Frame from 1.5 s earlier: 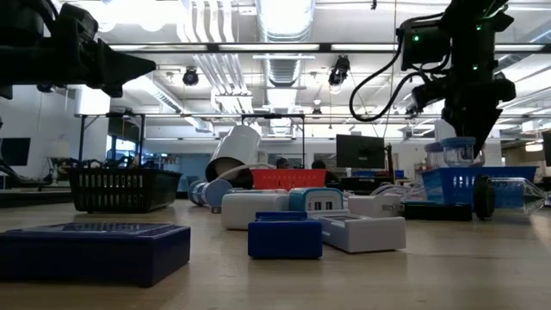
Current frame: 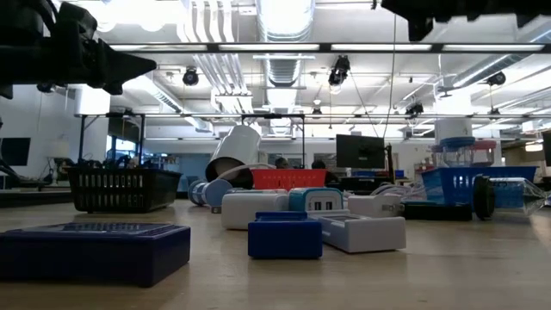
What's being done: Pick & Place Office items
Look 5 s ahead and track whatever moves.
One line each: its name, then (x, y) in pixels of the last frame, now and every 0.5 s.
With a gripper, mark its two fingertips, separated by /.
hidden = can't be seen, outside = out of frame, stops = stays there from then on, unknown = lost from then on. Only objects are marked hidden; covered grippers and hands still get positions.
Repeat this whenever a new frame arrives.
robot's left gripper: (155, 65)/(155, 65) (155, 65)/(155, 65) (156, 66)/(156, 66) (151, 49)/(151, 49) (177, 34)/(177, 34) (204, 78)/(203, 77) (185, 142)/(166, 128) (236, 129)/(206, 95) (326, 181)/(334, 164) (341, 175)/(350, 155) (317, 151)/(316, 122)
robot's right gripper: outside/(382, 3) (410, 30)/(410, 30) (417, 53)/(417, 53) (417, 59)/(417, 59) stops

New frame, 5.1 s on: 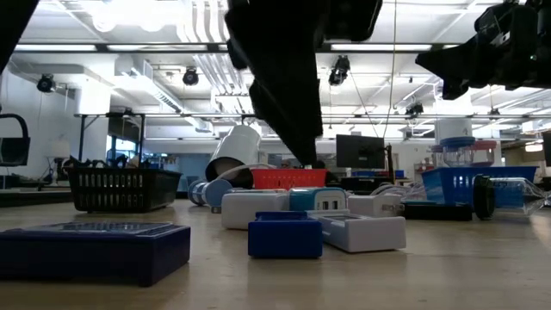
blue battery charger: (285, 236) (285, 236) (285, 236) (285, 236) (284, 236) (272, 228) hidden hidden (158, 66) (164, 54) (190, 43)
robot's left gripper: (313, 160)/(315, 136) (317, 168)/(317, 153) (295, 184)/(300, 172) (294, 225)/(288, 242) (301, 228)/(297, 242) (297, 237)/(294, 241) (294, 55)/(279, 11) outside (162, 70)/(154, 50) (167, 68)/(160, 48) (188, 42)/(189, 23)
robot's right gripper: (416, 59)/(416, 59) (416, 61)/(416, 61) (415, 68)/(415, 68) (415, 68)/(415, 68) (414, 73)/(414, 73) (414, 77)/(414, 77) (414, 84)/(414, 84) (414, 83)/(414, 83) (414, 74)/(414, 74) (414, 72)/(414, 72) (415, 54)/(415, 54)

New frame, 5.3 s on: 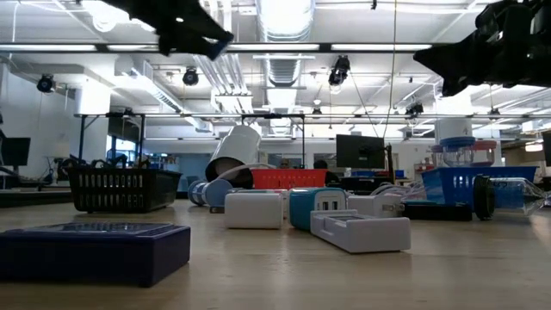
blue battery charger: (220, 46) (286, 114) hidden hidden hidden hidden hidden hidden hidden hidden hidden
robot's left gripper: (223, 50)/(230, 40) (289, 119)/(294, 116) (292, 170)/(295, 171) (290, 180)/(293, 184) (291, 171)/(295, 173) (266, 84)/(259, 75) (227, 70)/(227, 69) (198, 109)/(198, 109) (205, 135)/(205, 135) (238, 173)/(232, 171) (245, 182)/(244, 183)

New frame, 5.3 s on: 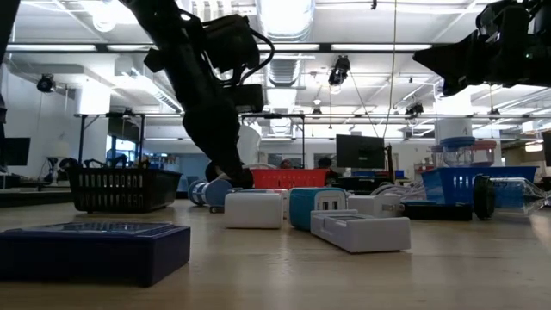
small white bottle: hidden hidden hidden hidden hidden hidden hidden (232, 180) (200, 42) (159, 39) (119, 36)
robot's left gripper: (244, 183)/(244, 185) (241, 185)/(242, 189) (243, 189)/(244, 193) (245, 189)/(249, 191) (243, 193)/(244, 197) (243, 197)/(243, 206) (245, 200)/(245, 206) (235, 180)/(233, 184) (207, 51)/(199, 41) (152, 16)/outside (131, 43)/(111, 27)

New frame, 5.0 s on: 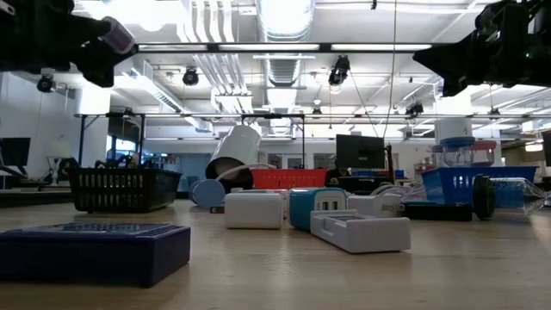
small white bottle: (116, 35) (115, 21) (142, 70) hidden hidden hidden hidden hidden hidden hidden hidden
robot's left gripper: (130, 44)/(110, 29) (129, 33)/(108, 14) (150, 76)/(147, 68) (153, 147)/(146, 146) (140, 188)/(133, 190) (151, 166)/(140, 165) (186, 77)/(177, 69) (177, 74)/(176, 74) (158, 97)/(158, 97) (153, 107)/(153, 107) (154, 103)/(154, 103)
robot's right gripper: (413, 55)/(413, 55) (413, 55)/(413, 55) (413, 55)/(413, 55) (413, 55)/(413, 55) (413, 55)/(413, 55) (413, 54)/(413, 55) (413, 56)/(413, 56) (413, 56)/(413, 56) (413, 55)/(413, 56) (414, 53)/(414, 54) (404, 43)/(404, 43)

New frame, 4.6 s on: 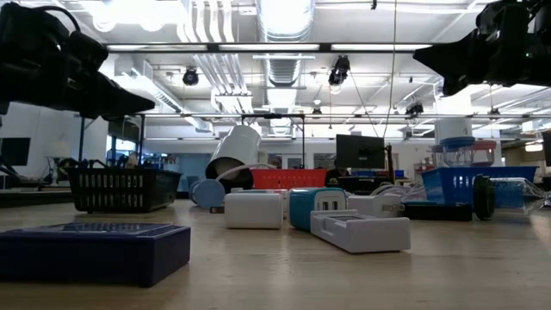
clear bottle with black cap: (511, 197) (511, 197) (511, 197) (511, 197) (511, 197) (511, 197) (510, 196) (509, 193) (508, 190) (464, 98) hidden
robot's left gripper: (153, 105)/(153, 105) (154, 102)/(154, 102) (155, 86)/(155, 86) (155, 84)/(155, 84) (156, 82)/(156, 82) (156, 84)/(156, 84) (156, 84)/(156, 84) (156, 84)/(156, 84) (156, 84)/(156, 84) (148, 60)/(148, 60) (171, 41)/(165, 35)
robot's right gripper: (413, 54)/(413, 54) (406, 44)/(406, 45) (499, 53)/(499, 53) outside outside outside outside outside outside outside (423, 34)/(410, 42)

